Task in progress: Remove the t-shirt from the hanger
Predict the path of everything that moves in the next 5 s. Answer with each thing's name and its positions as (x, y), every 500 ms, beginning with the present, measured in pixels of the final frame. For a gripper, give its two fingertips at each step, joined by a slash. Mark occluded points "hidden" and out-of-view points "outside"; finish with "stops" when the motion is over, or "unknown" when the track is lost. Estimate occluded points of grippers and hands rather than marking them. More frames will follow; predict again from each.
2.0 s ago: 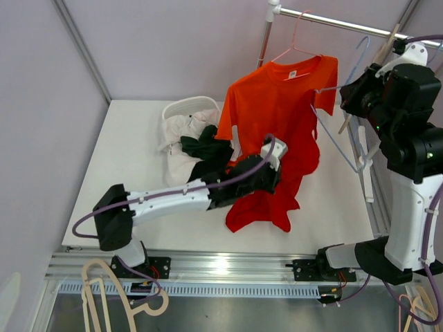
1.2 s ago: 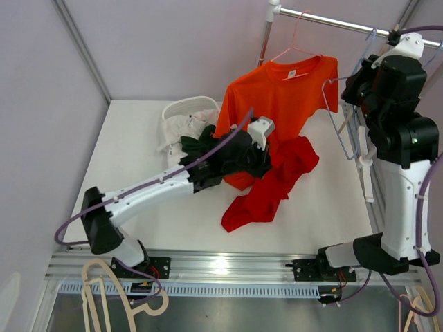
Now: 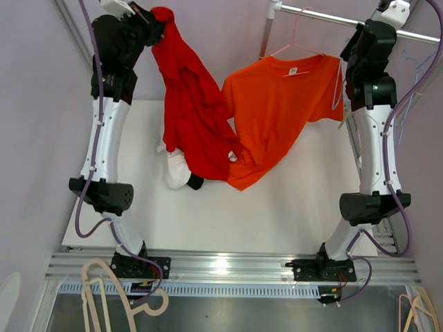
red t-shirt: (196, 107) (204, 134) (210, 141) (211, 142) (209, 142) (206, 141) stops
orange t-shirt: (276, 114) (274, 114) (274, 114) (274, 114) (273, 116) (272, 116) (271, 116) (275, 121) (274, 129) (277, 123) (278, 127)
light blue wire hanger: (348, 64) (339, 76) (338, 80) (339, 82) (340, 83) (343, 81) stops
pink wire hanger: (291, 56) (291, 57) (291, 59) (291, 59) (291, 59) (291, 59) (292, 59) (297, 62) (299, 61) (309, 60) (317, 71)
robot's left gripper: (167, 15)/(167, 15) (186, 102)/(186, 102) (200, 145)/(200, 145) (203, 152)/(209, 149) (193, 145)/(211, 136) (181, 121)/(202, 116) (183, 120)/(204, 118) (184, 122)/(205, 120) (186, 123)/(207, 122) (196, 128)/(218, 131) (219, 134)/(243, 153)
robot's right gripper: (358, 42)/(358, 42) (349, 57)/(349, 57) (348, 55)/(356, 59) (346, 45)/(362, 53) (304, 48)/(319, 53) (278, 54)/(292, 58) (276, 52)/(290, 56) (291, 54)/(296, 55) (299, 55)/(299, 55) (310, 46)/(310, 46) (312, 70)/(312, 70)

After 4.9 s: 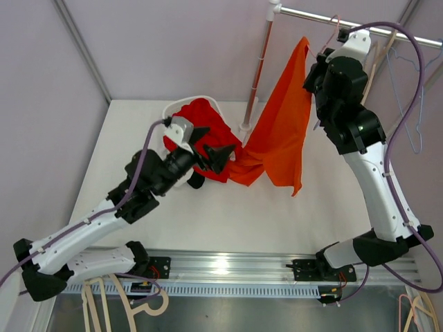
orange t-shirt: (278, 126) (274, 132) (270, 136) (268, 151) (267, 164) (259, 164) (252, 165) (251, 159) (224, 137) (197, 115) (191, 115)
light blue wire hanger: (345, 80) (345, 80) (347, 80) (350, 80) (351, 80) (353, 80) stops
pink wire hanger: (319, 71) (299, 78) (284, 79) (282, 77) (280, 77) (296, 90) (317, 96) (324, 75) (328, 67) (332, 58) (326, 64)
beige hanger: (370, 79) (371, 79) (369, 79) (368, 79) (368, 79) (370, 79) (372, 80) (377, 80) (379, 82) (381, 83) (383, 83)
robot's left gripper: (211, 128)/(235, 144) (259, 160)/(279, 185) (268, 147)/(288, 166) (282, 169)/(282, 169) (286, 201)/(286, 201) (275, 182)/(275, 182) (259, 147)/(259, 147) (279, 129)/(279, 129) (287, 79)/(287, 79) (195, 27)/(195, 27) (174, 14)/(174, 14)
robot's right gripper: (314, 66)/(314, 66) (295, 72)/(295, 72) (284, 75)/(284, 75) (288, 65)/(288, 65) (280, 63)/(280, 63) (286, 69)/(286, 69) (327, 85)/(327, 85) (327, 53)/(327, 53) (340, 41)/(340, 41) (338, 40)/(338, 40) (331, 49)/(331, 49)

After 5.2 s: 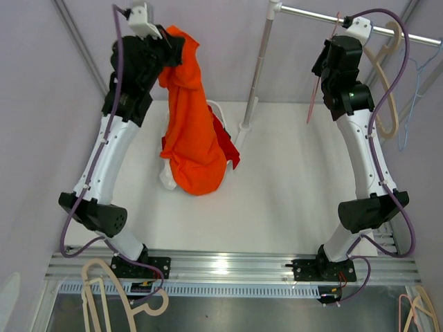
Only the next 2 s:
orange t-shirt: (192, 119) (196, 148) stops
robot's left gripper: (183, 39)/(183, 39) (199, 112)/(199, 112) (209, 130)/(209, 130) (196, 128)/(213, 122) (179, 125)/(199, 121)
robot's right gripper: (325, 58)/(325, 58) (326, 56)/(332, 58) (345, 52)/(359, 58) (351, 51)/(368, 59) (347, 52)/(364, 59)

